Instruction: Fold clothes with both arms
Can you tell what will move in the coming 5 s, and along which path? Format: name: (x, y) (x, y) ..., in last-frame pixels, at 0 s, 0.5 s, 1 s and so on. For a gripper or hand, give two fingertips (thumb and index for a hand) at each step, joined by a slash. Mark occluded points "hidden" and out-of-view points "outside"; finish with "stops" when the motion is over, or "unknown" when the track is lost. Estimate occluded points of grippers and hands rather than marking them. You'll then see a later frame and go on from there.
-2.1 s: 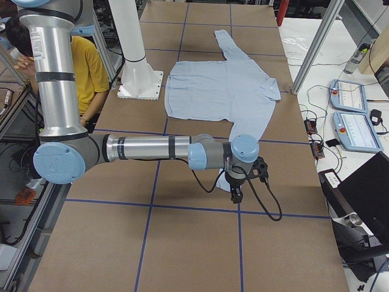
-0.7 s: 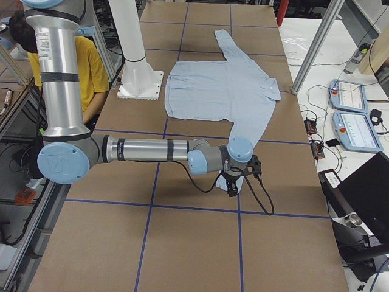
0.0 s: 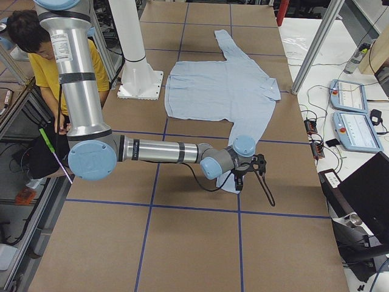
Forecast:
light blue shirt: (226, 97) (226, 97) (226, 97) (226, 97) (226, 97) (226, 97) (226, 96) (225, 94) (223, 91) (222, 88) (221, 87)
hand on the left: (65, 127)/(63, 133) (65, 126)/(64, 132) (65, 125)/(66, 131) (65, 125)/(65, 132) (65, 125)/(64, 134) (65, 125)/(62, 135) (63, 120)/(58, 131) (62, 115)/(57, 126) (63, 112)/(59, 121) (65, 109)/(61, 117) (68, 104)/(66, 111)
hand on the right: outside outside outside (71, 126)/(66, 134) (69, 124)/(66, 134) (67, 122)/(64, 133) (62, 117)/(57, 131) (59, 113)/(53, 128) (61, 111)/(53, 124) (63, 109)/(52, 121) (64, 107)/(51, 120)
robot's right gripper: (236, 170)/(237, 187) (238, 176)/(238, 192) (236, 180)/(236, 195) (236, 182)/(235, 196) (235, 183)/(235, 196) (236, 186)/(236, 190) (239, 173)/(239, 173) (241, 131)/(241, 131) (243, 88)/(243, 88) (239, 63)/(238, 63) (237, 63)/(237, 63)

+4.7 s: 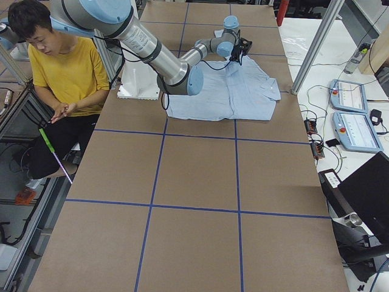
hand on the left: (65, 108)/(62, 114) (70, 102)/(69, 108) (72, 100)/(73, 106) (72, 100)/(74, 107) (72, 101)/(74, 109) (71, 102)/(71, 111) (71, 103)/(68, 113) (70, 103)/(67, 113) (71, 104)/(67, 113) (73, 105)/(71, 114) (73, 103)/(71, 112)
robot's left gripper: outside outside outside/(220, 1) (220, 12)/(219, 15) (224, 20)/(223, 23) (227, 25)/(227, 29) (225, 28)/(225, 32) (223, 30)/(223, 34) (223, 31)/(222, 34) (223, 33)/(223, 33) (230, 32)/(230, 32)
robot's right gripper: (238, 62)/(237, 62) (239, 62)/(236, 66) (242, 58)/(234, 69) (245, 67)/(237, 79) (243, 76)/(236, 88) (242, 79)/(235, 91) stops

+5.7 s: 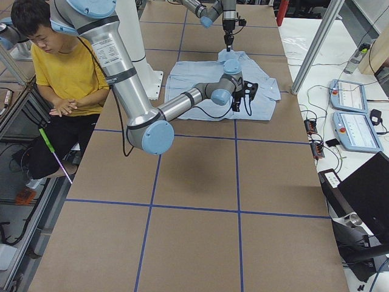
hand on the left: (73, 101)/(72, 111) (73, 100)/(72, 109) (74, 98)/(72, 108) (74, 97)/(72, 106) (75, 96)/(73, 104) (75, 95)/(74, 103) (75, 94)/(74, 102) (74, 94)/(73, 102) (74, 93)/(73, 101) (74, 91)/(73, 99) (75, 88)/(73, 97)
hand on the right: (64, 105)/(50, 113) (65, 104)/(51, 112) (67, 103)/(53, 112) (68, 102)/(54, 112) (69, 100)/(56, 111) (69, 99)/(57, 109) (69, 99)/(56, 109) (68, 99)/(54, 109) (69, 98)/(55, 109) (71, 96)/(59, 109) (73, 94)/(64, 108)
robot's left gripper: (229, 52)/(229, 52) (232, 61)/(232, 61) (236, 69)/(236, 69) (232, 72)/(236, 73) (227, 65)/(231, 65) (222, 58)/(225, 58) stops
robot's right gripper: (243, 98)/(238, 111) (242, 106)/(238, 120) (242, 109)/(238, 122) (242, 111)/(238, 125) (234, 106)/(228, 119) (208, 100)/(200, 112) (193, 103)/(184, 114) (182, 109)/(173, 120) (177, 112)/(167, 122) stops

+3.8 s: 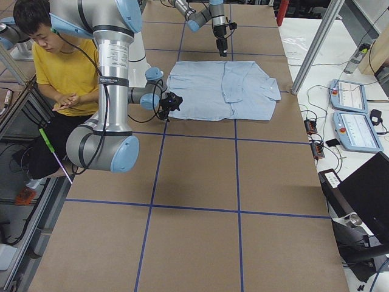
hand on the left: (74, 94)/(73, 102) (74, 92)/(73, 100) (75, 90)/(73, 98) (75, 87)/(74, 96) (68, 92)/(64, 102) (61, 98)/(54, 110) (60, 103)/(59, 115) (61, 108)/(69, 119) (65, 108)/(70, 119) (65, 108)/(67, 119) (64, 108)/(64, 118)
hand on the right: (68, 99)/(53, 109) (70, 97)/(57, 109) (72, 95)/(62, 108) (73, 93)/(66, 108) (65, 96)/(57, 109) (57, 99)/(47, 110) (54, 101)/(44, 110) (53, 102)/(43, 109) (58, 104)/(53, 111) (60, 106)/(57, 113) (62, 108)/(58, 116)
robot's left gripper: (222, 57)/(225, 58) (222, 57)/(225, 58) (222, 57)/(225, 58) (222, 57)/(225, 58) (221, 55)/(224, 56) (210, 53)/(214, 56) (186, 56)/(189, 61) (177, 59)/(181, 64) (177, 60)/(180, 65) stops
robot's right gripper: (179, 111)/(169, 121) (176, 112)/(166, 122) (175, 113)/(166, 122) (174, 114)/(167, 122) (172, 117)/(171, 117) stops

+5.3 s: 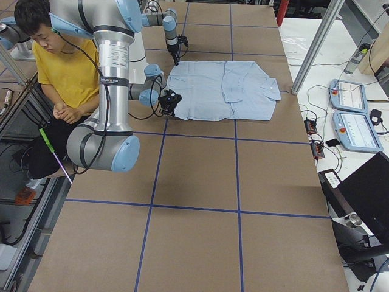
light blue shirt: (220, 91) (220, 90) (221, 88) (226, 87) (233, 86) (238, 88) (242, 89) (242, 89) stops
robot's left gripper: (177, 64)/(178, 66) (176, 64)/(176, 64) (174, 55)/(174, 55) (184, 45)/(184, 45) (210, 33)/(210, 33) (228, 42)/(228, 42) (235, 50)/(236, 50) (239, 54)/(239, 54) (247, 53)/(247, 53) (249, 56)/(249, 56) (251, 57)/(251, 57)
robot's right gripper: (174, 116)/(174, 116) (174, 116)/(174, 116) (177, 113)/(177, 113) (186, 98)/(186, 98) (206, 93)/(206, 93) (227, 98)/(227, 98) (247, 107)/(247, 107) (256, 110)/(256, 110) (261, 111)/(261, 111) (261, 115)/(261, 115) (261, 115)/(261, 115)

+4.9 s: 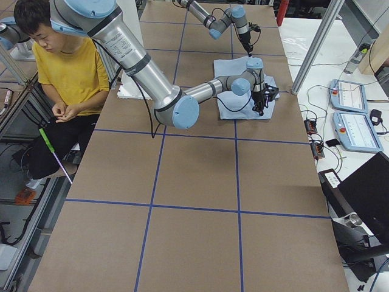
light blue shirt: (245, 89) (245, 90) (245, 90) (245, 90) (245, 90) (245, 90) (245, 90) (245, 90) (244, 90) (238, 92) (232, 94)
hand on the left: (64, 106)/(62, 116) (58, 101)/(54, 110) (53, 95)/(45, 104) (48, 89)/(37, 98) (48, 85)/(44, 95) (49, 80)/(52, 92) (50, 78)/(58, 90) (53, 78)/(60, 89) (55, 78)/(61, 89) (55, 77)/(61, 87) (55, 76)/(61, 85)
hand on the right: (64, 111)/(57, 120) (59, 101)/(51, 109) (55, 92)/(45, 98) (50, 83)/(39, 87) (52, 78)/(40, 82) (55, 74)/(43, 77) (58, 72)/(45, 75) (59, 71)/(47, 76) (60, 71)/(49, 77) (59, 69)/(48, 74) (59, 68)/(47, 72)
robot's right gripper: (261, 115)/(261, 115) (261, 115)/(261, 115) (261, 114)/(261, 114) (264, 110)/(263, 112) (263, 105)/(260, 109) (244, 108)/(240, 115) (232, 110)/(224, 118) (228, 113)/(220, 120) (227, 114)/(220, 120) (223, 116)/(223, 117) (215, 111)/(215, 111)

